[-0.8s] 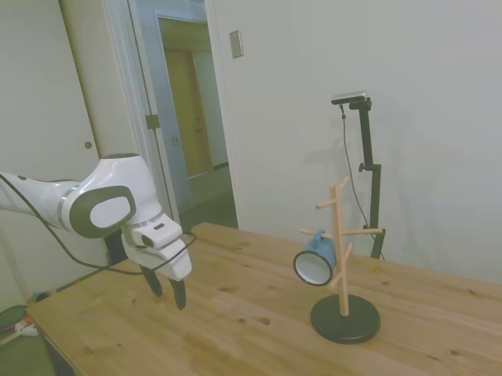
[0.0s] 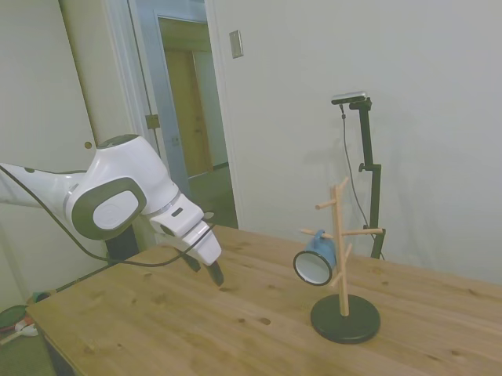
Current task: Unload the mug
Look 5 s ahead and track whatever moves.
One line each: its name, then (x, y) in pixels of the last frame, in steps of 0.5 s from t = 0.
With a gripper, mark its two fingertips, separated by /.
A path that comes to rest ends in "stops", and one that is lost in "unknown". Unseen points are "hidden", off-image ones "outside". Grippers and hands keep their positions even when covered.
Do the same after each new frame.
blue enamel mug: (315, 260) (315, 260) (315, 260) (315, 260) (315, 260) (315, 260) (315, 260) (315, 260) (315, 258) (312, 255) (305, 250)
gripper: (219, 282)/(198, 269) (261, 272)/(239, 258) (289, 272)/(266, 258) (313, 272)/(290, 257) (315, 266)/(293, 251) (320, 267)/(298, 251) (320, 269)/(299, 252) (318, 267)/(300, 253) (311, 260)/(301, 253) (303, 252)/(302, 251) (298, 245)/(298, 245)

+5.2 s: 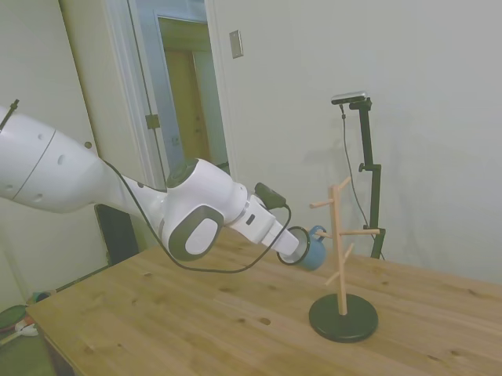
blue enamel mug: (302, 248) (292, 244) (281, 239) (249, 237) (243, 244) (237, 251) (230, 258) (227, 272) (228, 274) stops
gripper: (294, 243)/(294, 243) (283, 238)/(283, 238) (273, 234)/(273, 234) (239, 235)/(239, 235) (224, 245)/(224, 245) (231, 249)/(231, 249) (221, 257)/(221, 257) (218, 268)/(218, 268) (220, 271)/(220, 271) (220, 272)/(220, 272) (225, 273)/(219, 271)

